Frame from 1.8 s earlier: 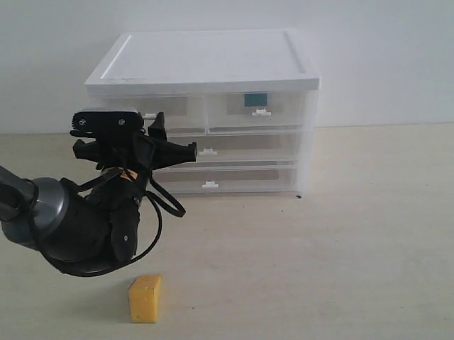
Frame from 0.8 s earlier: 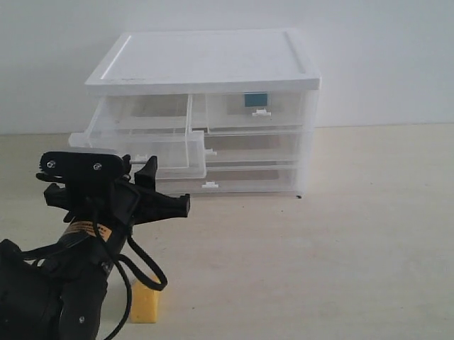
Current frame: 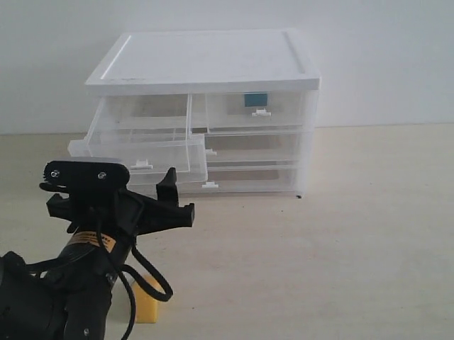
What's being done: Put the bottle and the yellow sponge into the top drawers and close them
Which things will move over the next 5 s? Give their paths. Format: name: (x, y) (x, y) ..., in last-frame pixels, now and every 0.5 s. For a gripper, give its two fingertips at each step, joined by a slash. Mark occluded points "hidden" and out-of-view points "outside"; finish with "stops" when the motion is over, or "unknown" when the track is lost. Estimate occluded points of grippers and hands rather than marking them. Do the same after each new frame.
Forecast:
yellow sponge: (145, 299) (145, 299) hidden hidden (145, 299) (145, 299) (145, 299) (145, 299) (144, 301) (144, 305) (138, 290)
robot's left gripper: (120, 169)/(173, 174) (114, 184)/(172, 189) (127, 220)/(174, 241) (180, 277)/(183, 280) (169, 270)/(172, 273) (144, 270)/(187, 299) (138, 295)/(177, 324) (120, 261)/(172, 293) (133, 280)/(184, 299) (146, 289)/(169, 299) (129, 274)/(151, 288)

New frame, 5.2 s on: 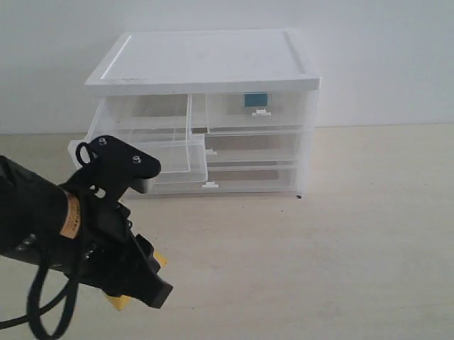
yellow sponge: (135, 280) (141, 177) (129, 127) (146, 116) (162, 127) (163, 145) (162, 149) (162, 148) (163, 145) (164, 133) (166, 123)
small clear plastic drawer: (141, 141) (141, 141) (141, 141) (141, 141) (142, 142) (143, 142) (143, 142) (143, 142) (143, 140) (145, 130) (148, 123)
robot's left gripper: (131, 258)/(153, 275) (135, 154)/(154, 179) (124, 110)/(127, 139) (148, 100)/(153, 123) (168, 117)/(175, 137) (163, 103)/(177, 136) (140, 67)/(152, 81) (121, 170)/(123, 172) (136, 163)/(138, 164) (148, 139)/(150, 141) (152, 108)/(155, 109)

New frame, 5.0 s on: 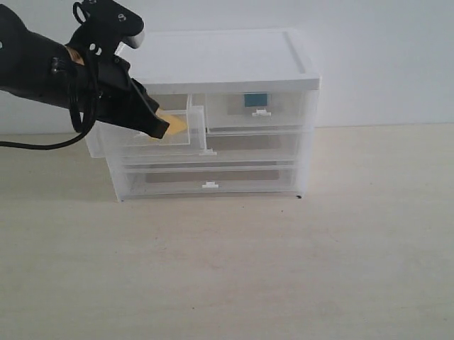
yellow sponge: (166, 123) (164, 123) (165, 120) (167, 109) stops
small clear plastic drawer: (148, 123) (148, 123) (149, 120) (154, 110) stops
robot's left gripper: (152, 108)/(155, 109) (141, 119)/(143, 121) (154, 134)/(156, 135) (140, 108)/(142, 109) (135, 109)/(137, 110) (70, 94)/(73, 95) (14, 165)/(17, 166) outside/(1, 199) outside outside outside

